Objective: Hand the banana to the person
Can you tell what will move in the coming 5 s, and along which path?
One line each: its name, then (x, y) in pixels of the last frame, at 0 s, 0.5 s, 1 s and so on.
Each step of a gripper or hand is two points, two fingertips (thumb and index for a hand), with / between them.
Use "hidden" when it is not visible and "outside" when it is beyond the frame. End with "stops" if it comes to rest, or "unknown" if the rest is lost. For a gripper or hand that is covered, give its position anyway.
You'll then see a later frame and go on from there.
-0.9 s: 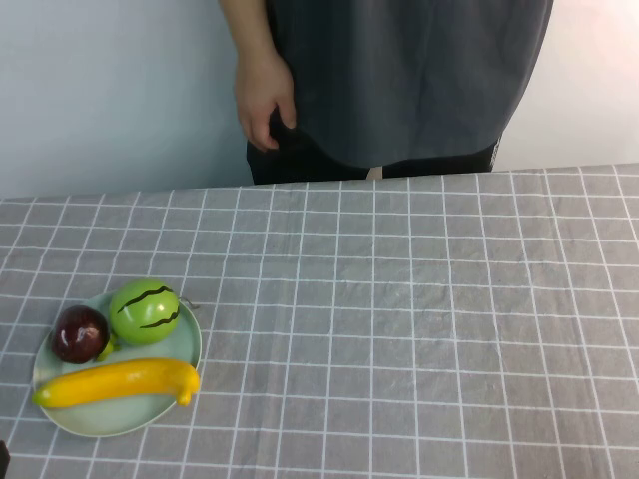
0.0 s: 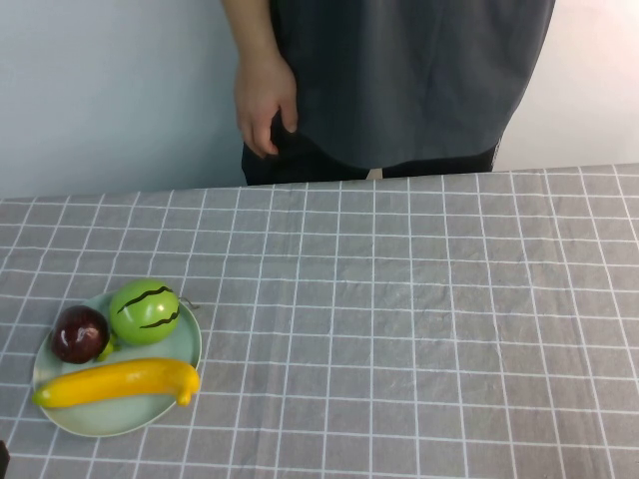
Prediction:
yellow banana: (118, 381) (118, 381) (118, 381) (118, 381) (118, 381) (118, 381) (120, 379) (124, 376) (127, 373) stops
robot's left gripper: outside outside outside (17, 422)/(17, 422) (82, 402)/(82, 402) (106, 352)/(106, 352) (104, 379)/(106, 392) (78, 365)/(78, 407) (87, 371)/(82, 412) (96, 372)/(92, 409) (91, 382)/(91, 409)

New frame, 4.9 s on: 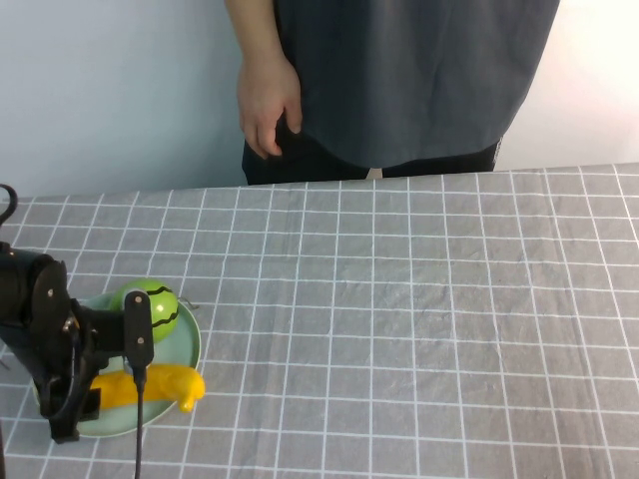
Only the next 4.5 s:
yellow banana: (123, 387) (150, 319) (168, 116) (167, 109) (168, 103) (176, 102) (186, 104) (190, 107) stops
person's hand: (296, 131)/(278, 155) (296, 131)/(279, 155) (200, 118)/(240, 184) (176, 96)/(209, 158) (158, 77)/(184, 136) (165, 76)/(188, 135) (175, 79)/(196, 137) (179, 83)/(201, 138) stops
robot's left gripper: (92, 383)/(90, 410) (109, 333)/(123, 358) (131, 164)/(159, 182) (137, 153)/(166, 171) (127, 152)/(157, 170) (5, 50)/(84, 81) outside outside (1, 403)/(1, 403) outside

